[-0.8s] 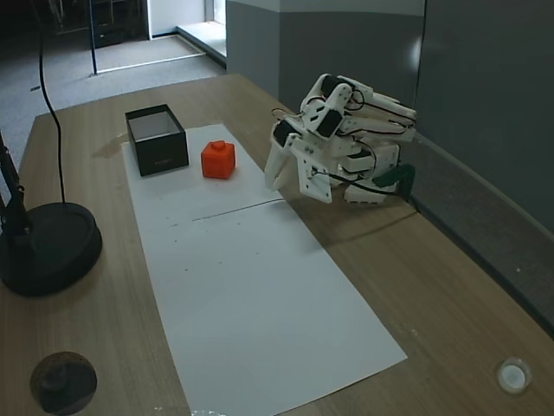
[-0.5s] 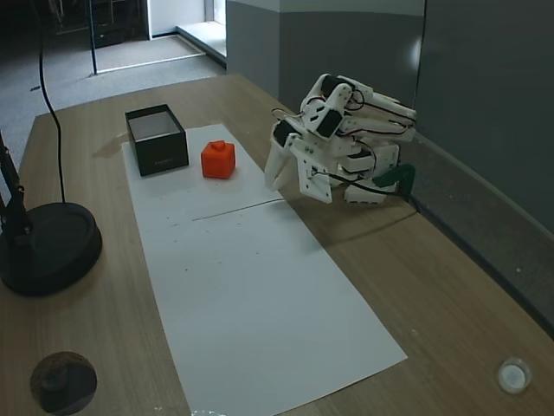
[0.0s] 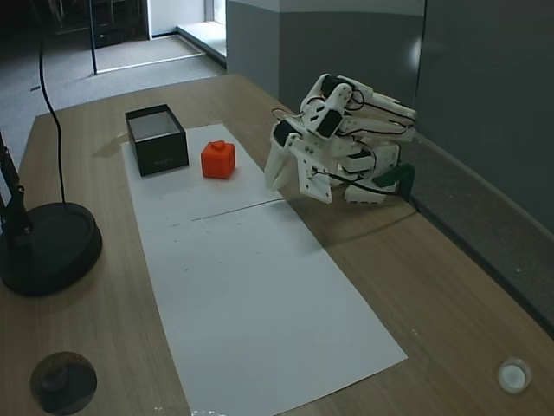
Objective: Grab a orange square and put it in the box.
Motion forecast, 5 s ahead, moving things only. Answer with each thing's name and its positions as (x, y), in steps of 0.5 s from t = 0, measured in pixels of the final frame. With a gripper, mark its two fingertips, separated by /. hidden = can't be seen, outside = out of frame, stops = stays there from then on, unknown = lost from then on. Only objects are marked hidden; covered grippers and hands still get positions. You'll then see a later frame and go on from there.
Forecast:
orange block: (218, 160) (218, 160) (218, 160) (218, 160) (218, 160) (218, 160) (218, 161) (221, 161) (221, 147) (187, 95) (159, 99)
white robot gripper: (275, 190)/(268, 186) (251, 150)/(246, 146) (226, 109)/(223, 106) (234, 130)/(206, 127) (236, 144)/(198, 139) (236, 153)/(199, 149) (236, 162)/(200, 158) (237, 167)/(204, 163) (233, 152)/(206, 149) (197, 102)/(173, 93) (166, 108)/(145, 94)

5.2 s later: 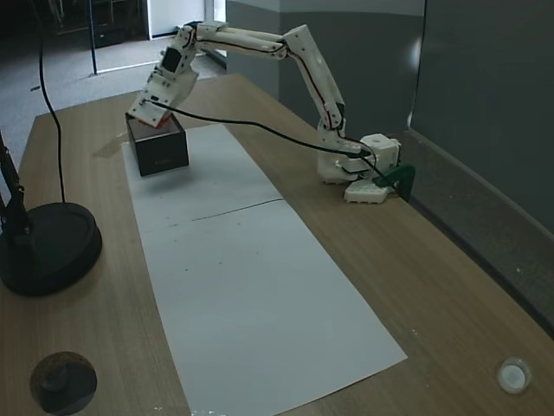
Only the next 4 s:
orange block: (157, 115) (154, 131) (151, 141) stops
white robot gripper: (164, 124)/(143, 111) (165, 125)/(140, 111) (166, 102)/(141, 87) (184, 48)/(171, 38) (256, 54)/(252, 49) (275, 65)/(273, 61) (269, 72)/(267, 66) (269, 110)/(267, 104) (276, 175)/(270, 172)

